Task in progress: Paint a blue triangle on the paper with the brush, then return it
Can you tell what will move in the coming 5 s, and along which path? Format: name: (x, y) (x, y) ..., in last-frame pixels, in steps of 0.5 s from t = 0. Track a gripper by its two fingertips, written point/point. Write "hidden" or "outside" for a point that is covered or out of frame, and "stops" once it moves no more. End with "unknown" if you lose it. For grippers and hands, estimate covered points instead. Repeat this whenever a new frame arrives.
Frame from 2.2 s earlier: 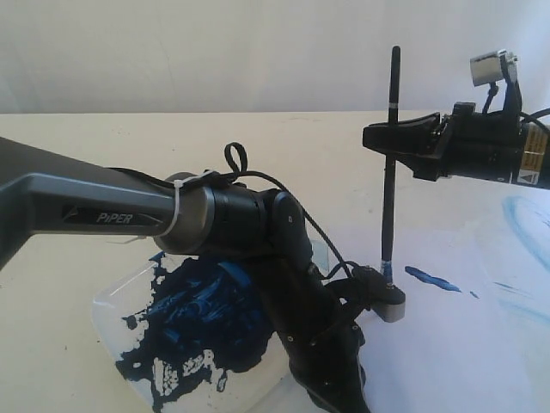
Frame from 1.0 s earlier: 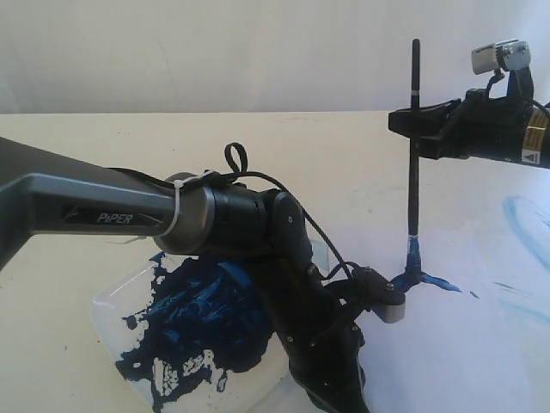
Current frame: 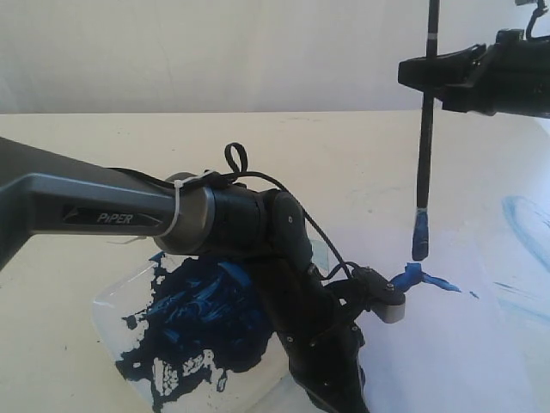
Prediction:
black paintbrush: (426, 133) (429, 144) (475, 180) (535, 234) (516, 200) (496, 166) (488, 137) (458, 145) (457, 153) (460, 161) (462, 167)
right gripper: (399, 77)/(400, 66) (406, 90)/(408, 80) (450, 94)/(453, 81) (508, 90)/(512, 73) (484, 100)/(488, 84) (460, 110)/(464, 95) (462, 71)/(469, 55) (433, 98)/(438, 84) (427, 112)/(430, 99) (425, 122)/(428, 109) (425, 129)/(428, 117)

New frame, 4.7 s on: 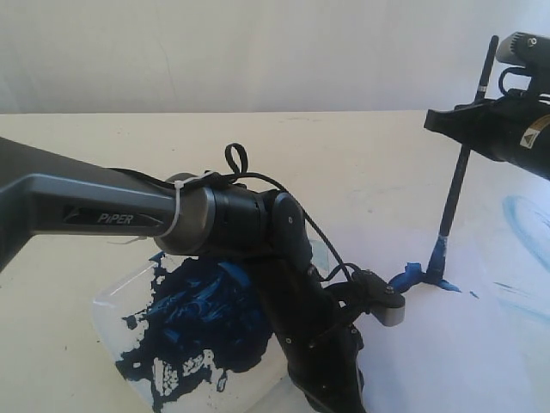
black paintbrush: (462, 164) (463, 169) (467, 174) (480, 175) (493, 179) (493, 182) (506, 164) (521, 140) (453, 95) (434, 118) (438, 148)
right gripper: (425, 127)/(428, 114) (425, 132)/(427, 120) (427, 135)/(430, 123) (436, 134)/(438, 121) (443, 138)/(445, 125) (443, 141)/(444, 128) (459, 113)/(461, 98) (479, 78)/(483, 61) (449, 19)/(455, 5) (414, 54)/(418, 38) (417, 99)/(422, 85)

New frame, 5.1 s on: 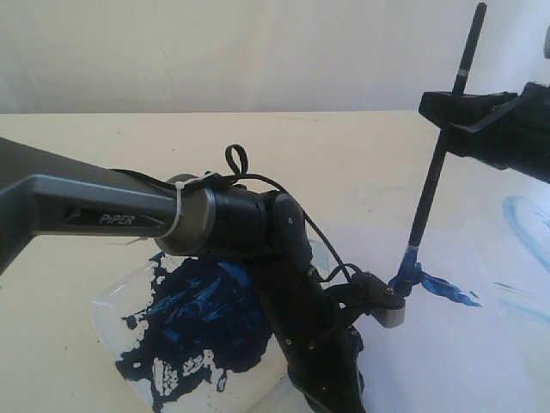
black paintbrush: (439, 155) (424, 167) (417, 179) (415, 184) (413, 187) (414, 193) (433, 189) (470, 185) (505, 179) (523, 160) (510, 143)
right gripper: (419, 109)/(424, 96) (406, 122)/(410, 108) (399, 134)/(403, 121) (397, 137)/(401, 125) (395, 141)/(398, 129) (396, 148)/(399, 136) (414, 144)/(415, 133) (452, 140)/(455, 129) (491, 132)/(495, 119) (519, 93)/(523, 81) (525, 51)/(530, 41)

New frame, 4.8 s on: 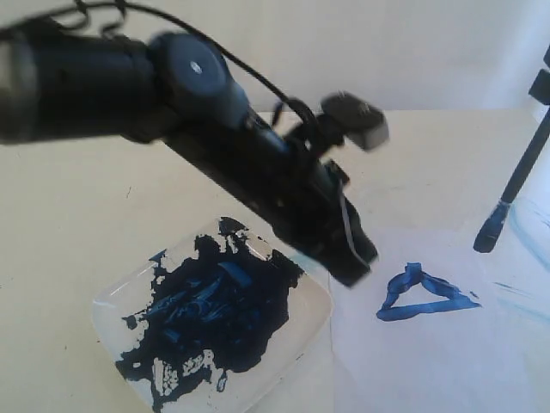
black paintbrush: (534, 150) (475, 132) (417, 114) (311, 140) (275, 210) (269, 241) (263, 249) stops
left gripper: (354, 282)/(373, 258) (195, 242)/(209, 220) (37, 201)/(44, 181) outside outside outside outside outside outside outside outside
right gripper: (544, 60)/(548, 50) (496, 38)/(501, 28) (448, 16)/(455, 7) (323, 80)/(328, 70) (281, 163)/(285, 156) (277, 198)/(280, 192) (306, 202)/(277, 174) (375, 109)/(370, 93) outside outside outside

